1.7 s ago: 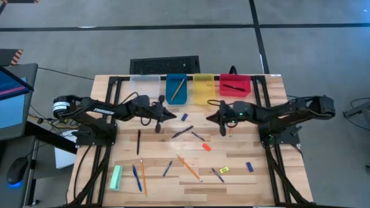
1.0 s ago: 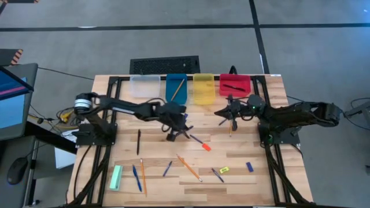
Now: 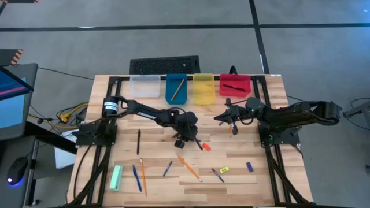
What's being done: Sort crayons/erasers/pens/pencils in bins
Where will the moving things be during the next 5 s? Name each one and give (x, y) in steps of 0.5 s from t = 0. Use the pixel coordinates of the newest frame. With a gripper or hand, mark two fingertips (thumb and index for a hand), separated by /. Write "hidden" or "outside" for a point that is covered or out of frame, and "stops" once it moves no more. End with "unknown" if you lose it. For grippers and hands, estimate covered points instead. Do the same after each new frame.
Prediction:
purple crayon: (198, 136) (196, 136) (195, 136) (194, 137) (193, 133) (192, 127) (195, 107) (201, 93) (205, 91) (204, 92) (202, 95)
robot's left gripper: (195, 137)/(194, 140) (194, 135)/(193, 138) (191, 134)/(190, 137) (190, 136)/(189, 136) (188, 132)/(188, 132) (189, 129)/(188, 129) (193, 106)/(193, 106) (200, 90)/(200, 90) stops

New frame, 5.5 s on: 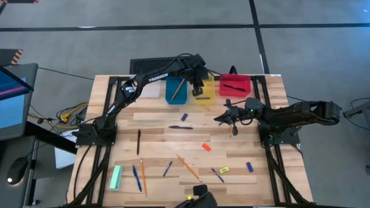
robot's left gripper: (203, 86)/(203, 86) (203, 85)/(203, 85) (204, 84)/(204, 84) (205, 85)/(205, 85) (194, 96)/(194, 96) (186, 116)/(186, 116) (175, 132)/(175, 132) (169, 142)/(169, 142) (180, 137)/(180, 137) (186, 138)/(186, 138) (184, 133)/(184, 133)
robot's right gripper: (214, 119)/(214, 119) (215, 119)/(215, 119) (215, 119)/(215, 119) (215, 119)/(215, 118) (215, 118)/(215, 117) (214, 116)/(214, 116) (213, 113)/(213, 113) (213, 116)/(213, 116) (211, 117)/(211, 117) (211, 118)/(211, 118) (212, 130)/(212, 129)

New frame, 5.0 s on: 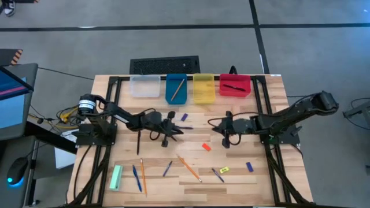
bystander's hand: outside outside outside (30, 39)/(28, 44) outside (142, 19)/(139, 24) (200, 14)/(198, 20) (239, 18)/(237, 24) (279, 21)/(276, 27) (339, 0)/(341, 3) outside
robot's right gripper: (212, 130)/(212, 129) (212, 139)/(213, 137) (208, 150)/(212, 142) (206, 152)/(210, 144) (206, 151)/(210, 143) (206, 152)/(211, 143) (206, 150)/(212, 141) (205, 151)/(211, 142) (205, 152)/(211, 143) stops

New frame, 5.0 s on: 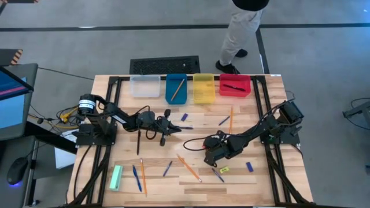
orange eraser: (206, 147) hidden hidden hidden hidden hidden hidden hidden hidden hidden (197, 141)
bystander's hand: outside outside (281, 28)/(276, 35) (248, 46)/(244, 54) (247, 29)/(244, 35) (285, 9)/(281, 13) outside outside outside outside outside
robot's left gripper: (182, 131)/(182, 131) (182, 131)/(182, 131) (182, 131)/(182, 131) (182, 131)/(182, 131) (182, 131)/(182, 131) (182, 131)/(182, 131) (182, 131)/(182, 131) (182, 131)/(182, 131) (182, 131)/(182, 131) (184, 138)/(184, 138) (187, 138)/(186, 142)
robot's right gripper: (206, 150)/(209, 145) (208, 151)/(212, 143) (207, 149)/(211, 141) (207, 149)/(210, 143) (207, 148)/(208, 144) (207, 150)/(211, 141) (207, 149)/(210, 140) (206, 147)/(207, 144) (206, 148)/(207, 145) (203, 146)/(204, 144) (197, 143)/(197, 140)

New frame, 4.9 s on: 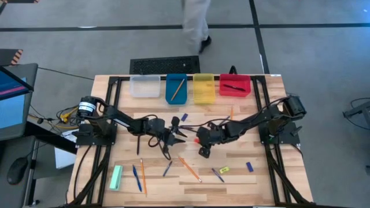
orange eraser: (198, 141) (190, 140) (187, 141) (187, 139) (175, 116) hidden hidden hidden hidden (155, 83) (155, 83)
robot's left gripper: (187, 138)/(186, 142) (188, 137)/(186, 141) (187, 141)/(187, 142) (187, 139)/(187, 140) (179, 117)/(179, 118) (148, 89)/(148, 89) (144, 84)/(144, 84) (149, 85)/(149, 85) (148, 85)/(150, 86) (144, 83)/(146, 85) (146, 78)/(147, 80)
robot's right gripper: (198, 143)/(199, 141) (189, 143)/(189, 140) (187, 143)/(188, 140) (189, 146)/(190, 137) (205, 136)/(205, 132) (208, 127)/(208, 127) stops

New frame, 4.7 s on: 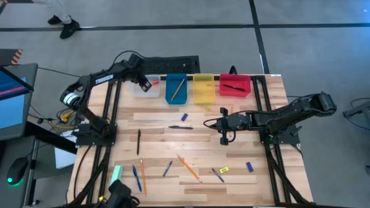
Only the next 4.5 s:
robot's left gripper: (144, 80)/(147, 82) (148, 79)/(149, 81) (165, 98)/(165, 98) (172, 108)/(172, 108) (172, 115)/(172, 115) (176, 122)/(176, 122) (175, 126)/(175, 126) (169, 129)/(170, 133) (169, 131)/(169, 135) (172, 126)/(172, 133)

